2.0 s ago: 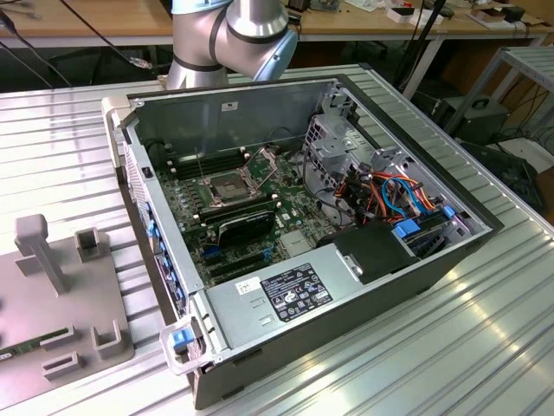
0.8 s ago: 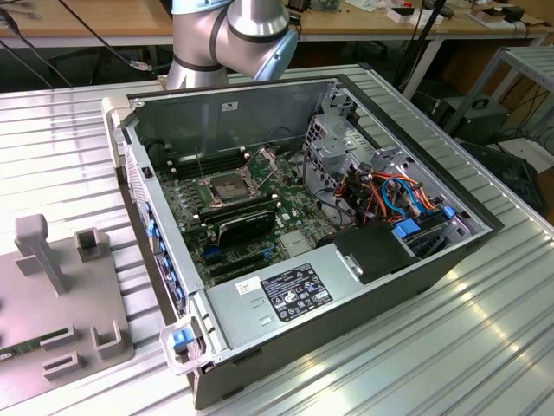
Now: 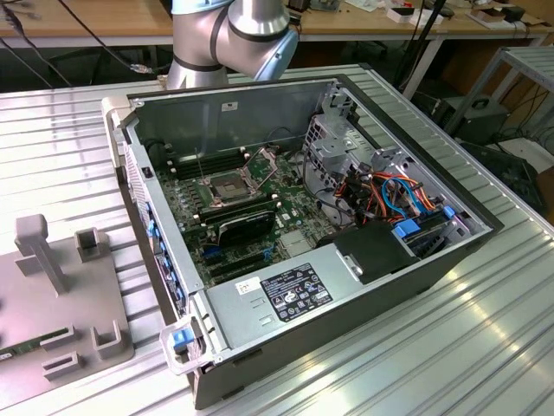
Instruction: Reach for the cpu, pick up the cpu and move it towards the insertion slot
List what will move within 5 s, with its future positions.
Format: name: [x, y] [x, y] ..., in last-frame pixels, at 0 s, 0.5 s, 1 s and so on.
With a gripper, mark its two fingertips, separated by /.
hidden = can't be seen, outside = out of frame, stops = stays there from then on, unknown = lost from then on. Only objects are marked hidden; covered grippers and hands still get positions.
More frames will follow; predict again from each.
gripper: outside outside outside outside [1, 203]/outside [9, 202]/outside [19, 200]/outside [27, 198]/outside [29, 198]/outside [29, 198]/outside [36, 196]/outside

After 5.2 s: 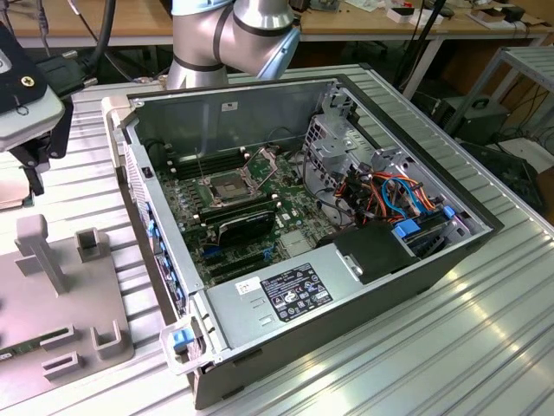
silver square CPU: [3, 190] [9, 189] [15, 187] [21, 186] [27, 185] [31, 184] [35, 183] [35, 183] [38, 182] [49, 180] [69, 177]
gripper: [39, 196]/outside [46, 194]/outside [51, 193]/outside [58, 192]/outside [63, 191]/[6, 201] [68, 190]/[12, 200] [71, 189]/[14, 199] [71, 189]/[15, 199] [72, 189]/[15, 199] [81, 187]/[26, 197] [96, 184]/[43, 194]

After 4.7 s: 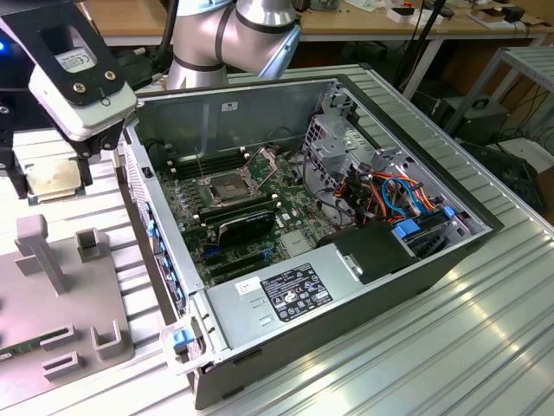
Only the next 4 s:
silver square CPU: [54, 179] [79, 175] [105, 170] [131, 166] [156, 161] [180, 158] [208, 153] [230, 150] [248, 146]
gripper: [87, 186]/[32, 196] [106, 183]/[54, 192] [128, 178]/[79, 187] [154, 173]/[108, 181] [177, 169]/[134, 176] [201, 165]/[160, 171] [222, 161]/[184, 167] [246, 156]/[210, 162] [263, 153]/[230, 159]

